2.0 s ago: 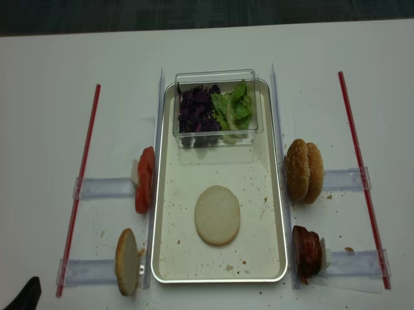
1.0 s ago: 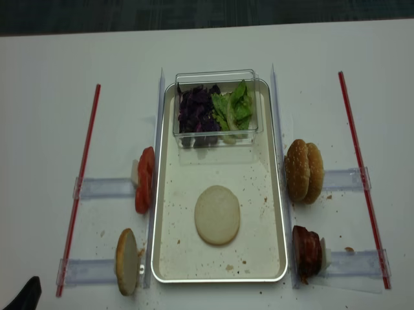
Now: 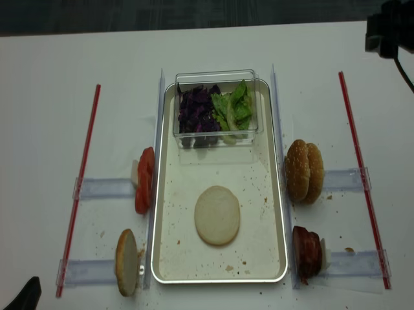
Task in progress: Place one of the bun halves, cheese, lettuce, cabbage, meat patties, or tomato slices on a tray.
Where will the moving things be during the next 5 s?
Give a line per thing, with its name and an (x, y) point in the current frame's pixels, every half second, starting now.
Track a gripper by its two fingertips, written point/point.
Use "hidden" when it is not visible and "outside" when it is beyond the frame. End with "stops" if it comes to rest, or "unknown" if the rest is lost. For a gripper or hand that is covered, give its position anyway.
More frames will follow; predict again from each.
right gripper: (378, 52)/(413, 53) (341, 30)/(377, 31) (322, 40)/(355, 41) (311, 57)/(343, 56) (299, 74)/(331, 72) (264, 94)/(294, 85) (232, 110)/(260, 94) (225, 111)/(253, 95) (222, 115)/(249, 97) (220, 122)/(247, 105) (220, 125)/(245, 109)

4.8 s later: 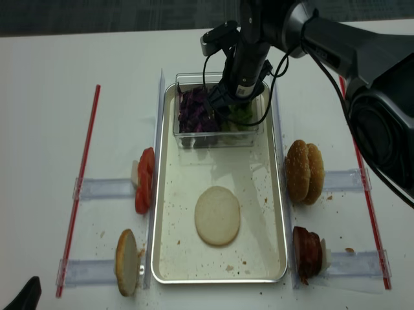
green lettuce leaf: (233, 111) (233, 112) (234, 113) (235, 115) (235, 110) (233, 91) (229, 72) (227, 64) (224, 65) (223, 116) (222, 167)
right gripper: (219, 126)/(246, 109) (222, 124)/(245, 110) (227, 122)/(242, 113) (233, 120)/(239, 116) (235, 112)/(239, 110) (233, 90)/(237, 88) (230, 72)/(234, 69) (228, 65)/(232, 62) (224, 66)/(228, 63) (223, 116)/(227, 114) (222, 167)/(226, 164)

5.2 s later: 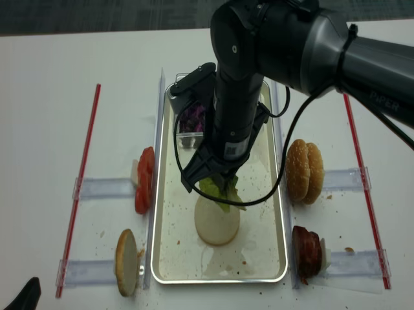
green lettuce leaf: (221, 192) (218, 206) (215, 216) (216, 217) (216, 216) (217, 214) stops
right gripper: (221, 191)/(225, 189) (218, 207)/(221, 204) (215, 217)/(219, 214) (215, 218)/(219, 215) (217, 216)/(221, 214) (214, 217)/(227, 207) (208, 211)/(229, 194) (202, 201)/(229, 179) (197, 190)/(228, 164) (195, 174)/(227, 146) (194, 158)/(226, 128)

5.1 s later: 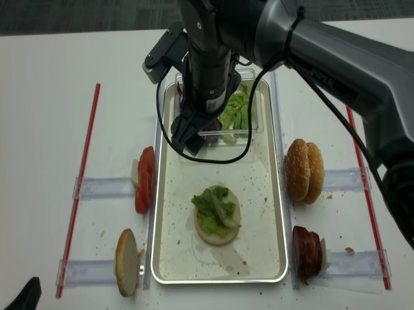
right gripper: (194, 156)/(226, 125) (238, 114)/(273, 86) (291, 77)/(330, 56) (327, 62)/(368, 50) (338, 60)/(378, 49) (343, 45)/(385, 33) outside outside outside outside outside

